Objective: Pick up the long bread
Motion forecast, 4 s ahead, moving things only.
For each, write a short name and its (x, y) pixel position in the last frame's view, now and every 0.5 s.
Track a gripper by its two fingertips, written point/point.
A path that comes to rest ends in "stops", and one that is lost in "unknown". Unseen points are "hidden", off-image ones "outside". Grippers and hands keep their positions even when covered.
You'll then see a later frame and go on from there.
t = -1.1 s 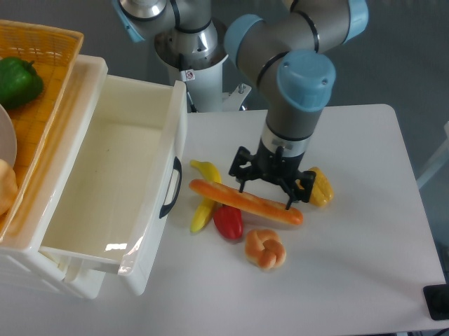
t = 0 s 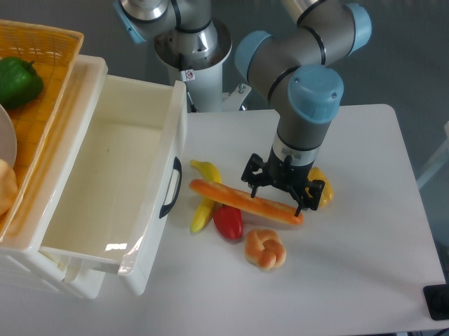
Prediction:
long bread: (246, 202) (246, 202) (246, 202) (246, 202) (246, 202) (246, 202) (242, 207) (247, 208) (251, 193)
red bell pepper: (228, 221) (228, 221) (228, 221) (228, 221) (228, 221) (228, 222) (227, 231) (227, 236) (227, 237)
gripper: (296, 212)/(255, 196) (287, 228)/(257, 201) (277, 223)/(262, 190) (273, 223)/(261, 190) (268, 221)/(256, 188) (267, 221)/(255, 191) (263, 211)/(261, 208) (269, 209)/(269, 209) (270, 193)/(270, 193)

